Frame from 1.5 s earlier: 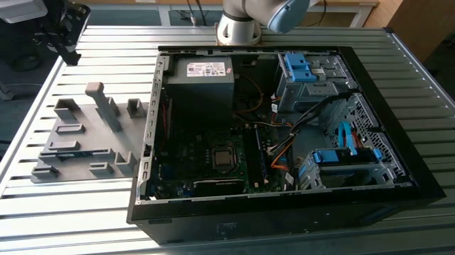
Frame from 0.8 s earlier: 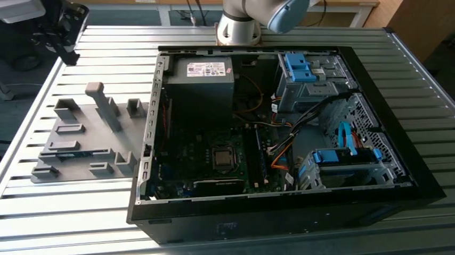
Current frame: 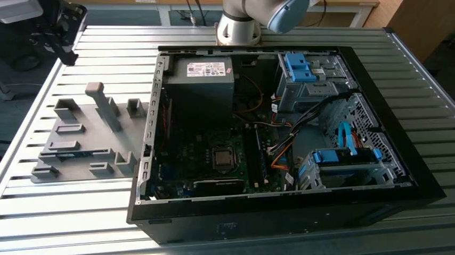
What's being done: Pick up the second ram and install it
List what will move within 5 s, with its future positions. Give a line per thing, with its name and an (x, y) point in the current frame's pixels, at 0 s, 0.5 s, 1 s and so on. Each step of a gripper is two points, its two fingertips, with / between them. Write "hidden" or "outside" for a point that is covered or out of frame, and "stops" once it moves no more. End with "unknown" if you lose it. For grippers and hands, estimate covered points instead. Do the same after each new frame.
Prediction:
gripper: (72, 63)/(72, 63) (71, 63)/(71, 63) (71, 63)/(70, 63) (70, 63)/(69, 63) (69, 63)/(68, 63) (68, 63)/(67, 63) (67, 63)/(66, 63) (66, 63)/(65, 63) stops

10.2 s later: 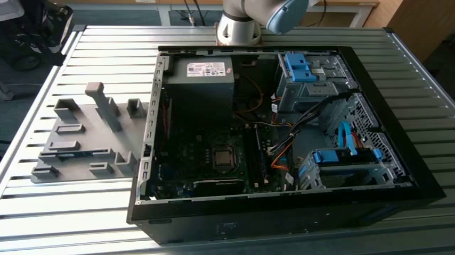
gripper: (60, 63)/(60, 63) (60, 64)/(60, 64) (60, 64)/(60, 64) (58, 64)/(58, 64) (55, 65)/(55, 65) (53, 67)/(53, 67) (51, 70)/(51, 70) (49, 70)/(48, 70) (45, 70)/(45, 70) stops

